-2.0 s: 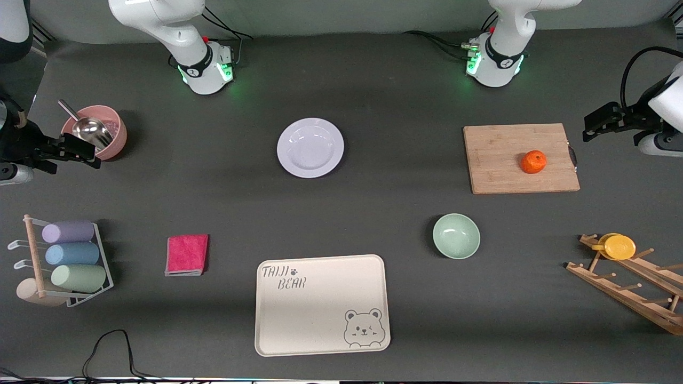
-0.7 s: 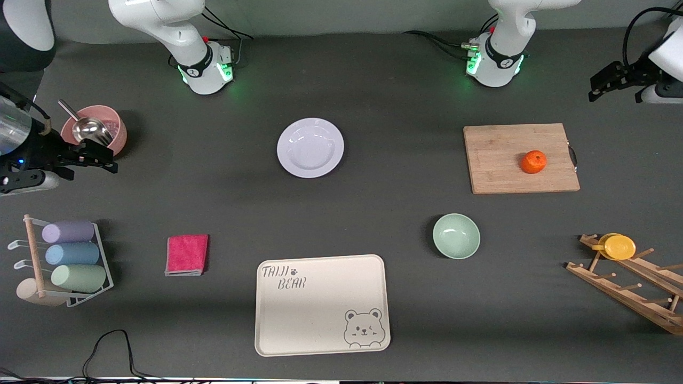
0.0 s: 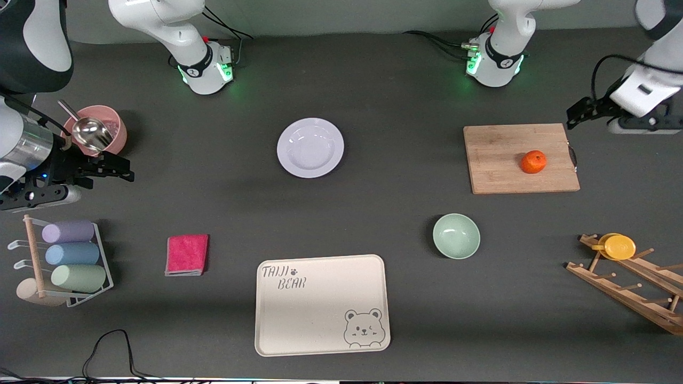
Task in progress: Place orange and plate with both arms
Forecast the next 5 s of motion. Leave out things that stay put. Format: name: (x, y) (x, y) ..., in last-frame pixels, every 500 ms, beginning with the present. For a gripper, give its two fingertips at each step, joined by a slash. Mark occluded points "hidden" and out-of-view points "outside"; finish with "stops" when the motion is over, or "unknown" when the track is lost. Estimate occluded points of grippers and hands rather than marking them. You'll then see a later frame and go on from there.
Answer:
orange: (534, 161) (534, 161) (534, 161) (533, 162) (532, 164) (530, 157) (529, 148) (447, 133) (357, 124) (317, 132) (312, 142)
robot's left gripper: (571, 125)/(609, 125) (541, 157)/(573, 158) (524, 167)/(552, 167) (518, 164)/(546, 164) (521, 164)/(540, 164) (540, 169)/(561, 169) (551, 149)/(577, 149) (427, 130)/(452, 126) (331, 120)/(354, 115) (305, 138)/(324, 133) (300, 144)/(318, 139)
robot's right gripper: (94, 185)/(131, 178) (110, 192)/(142, 186) (134, 201)/(159, 198) (171, 201)/(186, 200) (184, 200)/(194, 202) (193, 199)/(200, 197) (202, 193)/(204, 187) (194, 188)/(190, 181) (195, 187)/(191, 178) (197, 187)/(193, 176) (192, 188)/(188, 178)

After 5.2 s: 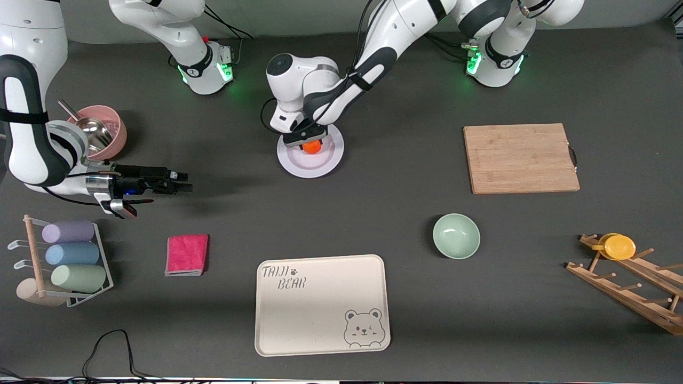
robot's left gripper: (301, 147)/(318, 142) (297, 149)/(318, 143) (291, 147)/(319, 140) (340, 134)/(376, 124) (470, 145)/(513, 133) (557, 156)/(602, 147) (590, 151)/(637, 147) (591, 144)/(639, 141) (589, 141)/(636, 139) stops
robot's right gripper: (193, 187)/(189, 178) (196, 185)/(192, 175) (205, 180)/(200, 171) (232, 174)/(228, 164) (252, 170)/(251, 158) (264, 163)/(264, 150) (279, 160)/(279, 147) (288, 159)/(290, 147) (292, 154)/(293, 153) (292, 154)/(292, 153) (281, 160)/(281, 159)

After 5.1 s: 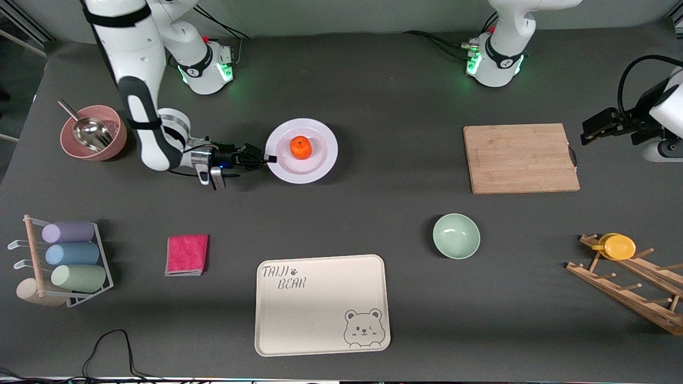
orange: (301, 147) (288, 149) (275, 173) (278, 227) (288, 260) (301, 277) (315, 286) (320, 290) stops
white round plate: (301, 150) (289, 153) (278, 179) (280, 234) (289, 265) (302, 281) (316, 289) (321, 293) stops
robot's right gripper: (277, 160)/(277, 160) (261, 166)/(261, 165) (241, 193)/(241, 192) (240, 244)/(240, 244) (247, 280)/(247, 280) (278, 298)/(278, 298) (294, 297)/(294, 297) (288, 301)/(288, 301) (292, 298)/(293, 297) (292, 300)/(293, 300) (289, 303)/(291, 300)

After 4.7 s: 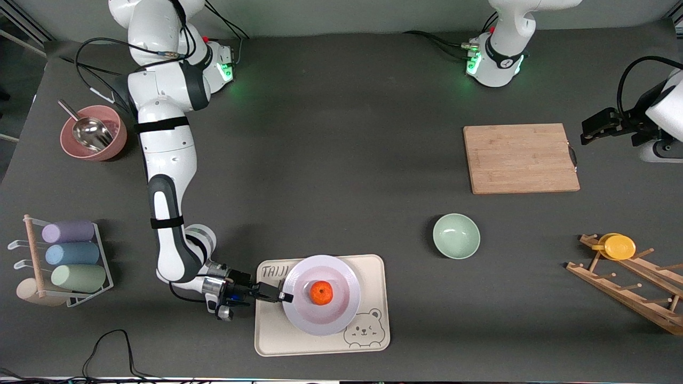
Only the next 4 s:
robot's right gripper: (292, 301)/(293, 300) (280, 307)/(283, 302) (256, 312)/(265, 303) (211, 294)/(229, 283) (152, 255)/(180, 244) (105, 206)/(137, 198) (94, 190)/(128, 181) (105, 189)/(139, 180) (98, 184)/(130, 174)

